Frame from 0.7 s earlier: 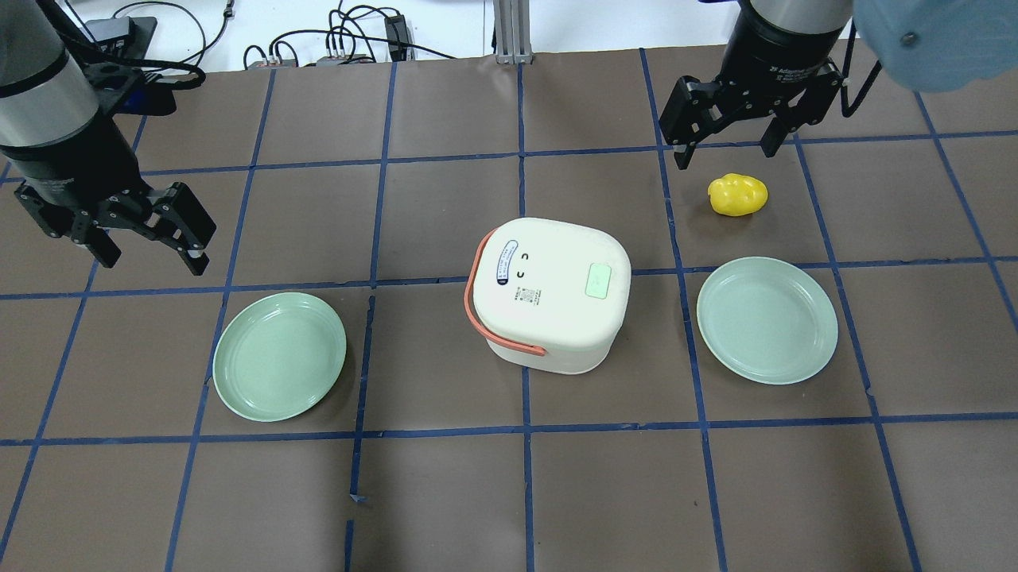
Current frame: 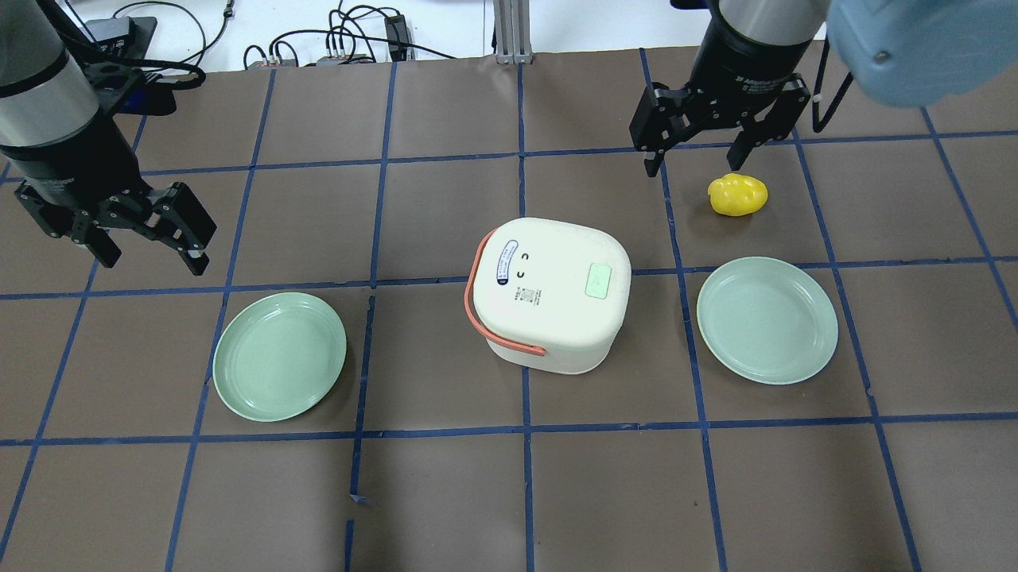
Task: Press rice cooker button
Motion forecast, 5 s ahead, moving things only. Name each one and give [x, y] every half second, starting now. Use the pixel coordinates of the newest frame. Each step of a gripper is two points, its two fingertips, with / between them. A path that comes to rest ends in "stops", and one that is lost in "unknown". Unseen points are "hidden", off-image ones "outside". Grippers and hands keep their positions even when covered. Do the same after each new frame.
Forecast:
white rice cooker lid: [552, 281] [552, 281] [552, 281] [552, 281] [552, 281] [553, 281] [551, 271] [533, 252] [497, 231] [487, 226] [487, 226]
robot's right gripper: [647, 173]/[725, 167] [575, 218]/[641, 222] [588, 257]/[617, 260] [596, 274]/[597, 274] [596, 280]/[597, 280] [596, 285]/[597, 285] [592, 271]/[597, 272] [578, 170]/[636, 179] [602, 145]/[684, 150] [624, 165]/[704, 159] [640, 166]/[719, 158]

